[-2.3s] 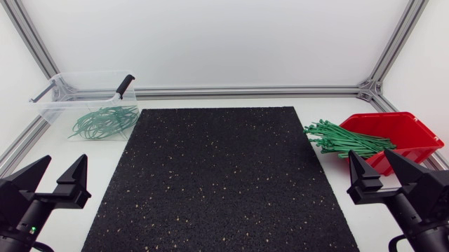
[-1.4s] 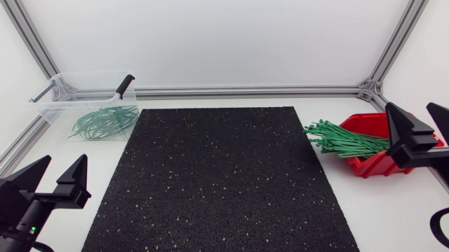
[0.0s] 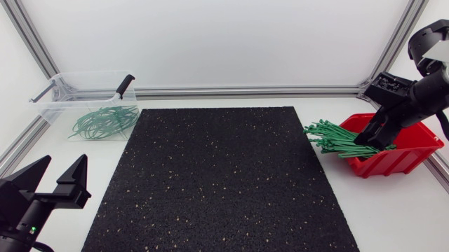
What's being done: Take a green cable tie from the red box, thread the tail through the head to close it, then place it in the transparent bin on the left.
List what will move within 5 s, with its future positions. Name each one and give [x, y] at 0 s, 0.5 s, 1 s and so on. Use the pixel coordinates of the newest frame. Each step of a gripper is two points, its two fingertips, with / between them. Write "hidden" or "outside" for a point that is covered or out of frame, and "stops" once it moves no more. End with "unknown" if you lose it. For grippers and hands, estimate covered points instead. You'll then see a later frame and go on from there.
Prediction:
robot's right gripper: [352, 145]/[368, 126] [356, 170]/[358, 147] [347, 174]/[346, 161] [346, 166]/[345, 153] [344, 166]/[342, 155] [345, 166]/[344, 159] [347, 165]/[346, 160] [346, 164]/[345, 158] [343, 167]/[342, 160] [342, 165]/[342, 164] [350, 139]/[350, 139]

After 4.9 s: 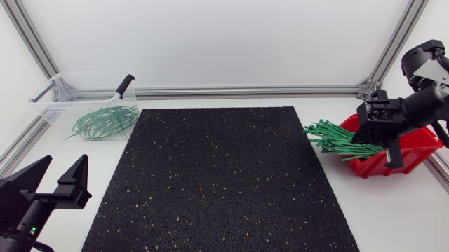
green cable tie: [356, 141] [356, 141] [335, 133] [315, 124] [294, 122] [270, 130] [250, 136] [242, 134] [235, 132] [231, 131] [231, 132]
robot's left gripper: [53, 157]/[91, 156] [53, 157]/[91, 156] [53, 157]/[91, 156] [58, 156]/[96, 157] [67, 147]/[102, 149] [115, 134]/[140, 143] [163, 115]/[183, 140] [188, 115]/[200, 136] [206, 111]/[215, 131] [216, 96]/[225, 111] [221, 81]/[229, 92]
robot's right gripper: [351, 144]/[351, 143] [338, 139]/[338, 138] [318, 136]/[318, 136] [292, 86]/[292, 86] [263, 85]/[263, 85] [239, 92]/[239, 92] [226, 93]/[226, 92] [217, 92]/[218, 92] [218, 81]/[219, 81] [218, 83]/[218, 83] [218, 86]/[219, 86]

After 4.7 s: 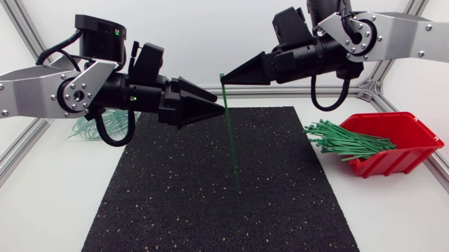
robot's left gripper: [218, 99]/[226, 113] [222, 84]/[229, 93] [224, 88]/[230, 96] [225, 94]/[230, 100] [224, 92]/[228, 98] [223, 92]/[226, 97] [223, 93]/[226, 97] [225, 94]/[227, 96] stops

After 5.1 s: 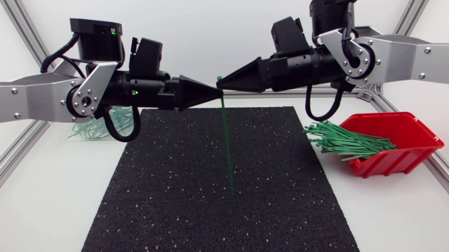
green cable tie: [227, 137] [210, 152] [194, 168] [182, 178] [185, 167] [192, 166] [194, 169] [194, 171] [194, 173] [191, 169] [190, 166]
robot's left gripper: [223, 95]/[223, 95] [208, 96]/[208, 96] [190, 108]/[190, 108] [190, 131]/[190, 131] [192, 120]/[192, 120] [203, 120]/[203, 120] [207, 121]/[207, 121] [211, 120]/[211, 120] [210, 128]/[210, 128] [211, 127]/[211, 127] [211, 122]/[211, 122]
robot's right gripper: [213, 85]/[215, 86] [222, 91]/[228, 91] [232, 108]/[241, 98] [236, 150]/[243, 133] [246, 160]/[254, 138] [238, 157]/[243, 124] [222, 158]/[221, 127] [224, 158]/[219, 131] [215, 160]/[206, 135] [202, 173]/[189, 150] [199, 183]/[186, 162]

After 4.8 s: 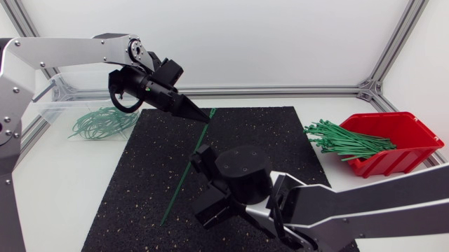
green cable tie: [189, 167] [191, 166] [192, 165] [192, 165] [189, 167] [186, 170] [188, 169] [191, 166] [194, 164] [199, 148] [201, 148]
robot's left gripper: [210, 123]/[210, 123] [212, 122]/[212, 122] [211, 121]/[211, 121] [210, 120]/[210, 120] [210, 123]/[210, 123] [209, 124]/[209, 124] [210, 125]/[210, 125] [209, 126]/[209, 126] [206, 124]/[206, 124] [203, 122]/[203, 122] [202, 132]/[202, 132]
robot's right gripper: [202, 178]/[189, 155] [188, 185]/[177, 169] [181, 189]/[176, 182] [185, 195]/[175, 183] [175, 198]/[171, 193] [167, 200]/[165, 198] [158, 204]/[157, 202] [155, 203]/[155, 203] [169, 194]/[169, 194] [184, 172]/[184, 172] [195, 173]/[195, 173]

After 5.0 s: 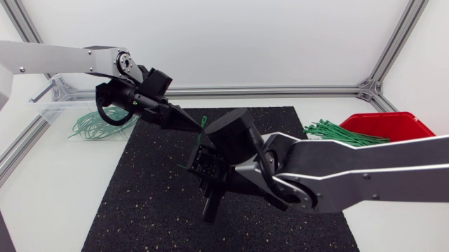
green cable tie: [201, 148] [209, 152] [214, 156] [218, 158] [216, 154] [217, 153] [213, 160] [216, 157] [215, 151] [211, 148] [212, 146]
robot's left gripper: [202, 132]/[202, 132] [209, 130]/[209, 130] [214, 136]/[214, 136] [218, 143]/[218, 143] [214, 137]/[214, 137] stops
robot's right gripper: [195, 173]/[195, 173] [204, 173]/[204, 173] [205, 170]/[205, 170] [212, 164]/[212, 164] [211, 158]/[211, 158] [212, 155]/[212, 155] [204, 177]/[204, 177] [209, 161]/[209, 161] [207, 144]/[207, 144] [200, 140]/[200, 140] [205, 140]/[205, 140]

